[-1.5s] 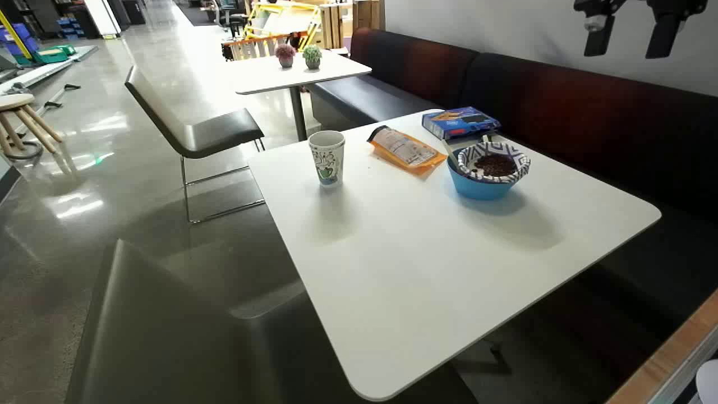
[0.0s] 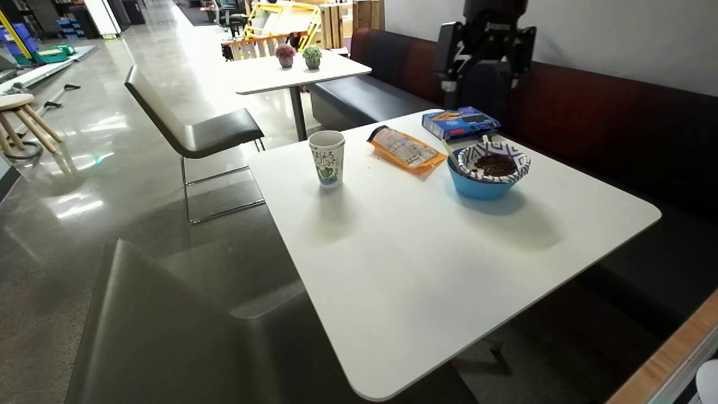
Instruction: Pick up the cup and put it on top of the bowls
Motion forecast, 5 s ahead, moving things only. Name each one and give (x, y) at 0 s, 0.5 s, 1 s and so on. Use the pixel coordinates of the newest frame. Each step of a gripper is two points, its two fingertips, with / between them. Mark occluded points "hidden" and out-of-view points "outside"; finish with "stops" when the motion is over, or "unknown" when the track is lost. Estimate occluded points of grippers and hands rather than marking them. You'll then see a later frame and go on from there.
patterned white paper cup: (328, 158) (328, 158) (328, 158) (328, 158) (328, 158) (328, 158) (328, 158) (328, 158) (329, 156) (343, 143) (373, 120)
gripper: (499, 106)/(455, 111) (421, 97)/(383, 100) (388, 104)/(353, 108) (380, 114)/(347, 118) (380, 112)/(347, 116) (373, 123)/(338, 127) (364, 131)/(330, 133) (360, 133)/(327, 134) (357, 142)/(342, 143) (348, 139)/(346, 139) (373, 103)/(371, 103)

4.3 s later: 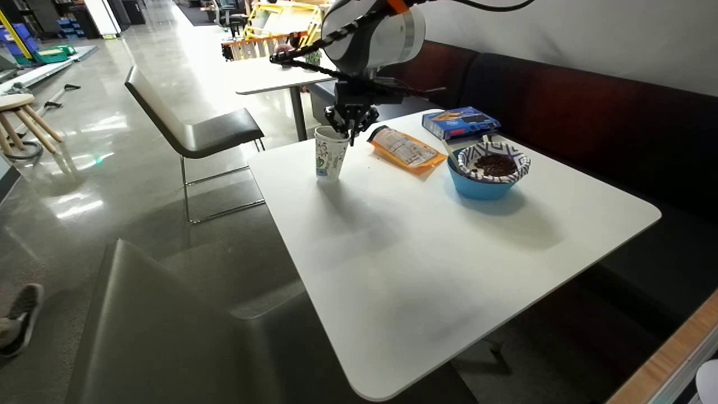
patterned white paper cup: (330, 154) (359, 131) (388, 108) (437, 102) (463, 108) (476, 109) (489, 110) (504, 116) (503, 130) (504, 141) (498, 144)
gripper: (351, 144)/(346, 144) (355, 120)/(354, 120) (405, 95)/(403, 95) (460, 87)/(458, 86) (484, 93)/(482, 92) (485, 93)/(483, 93) (507, 95)/(505, 95) (528, 103)/(526, 103) (524, 121)/(521, 121) (528, 132)/(525, 131) (528, 135)/(523, 135)

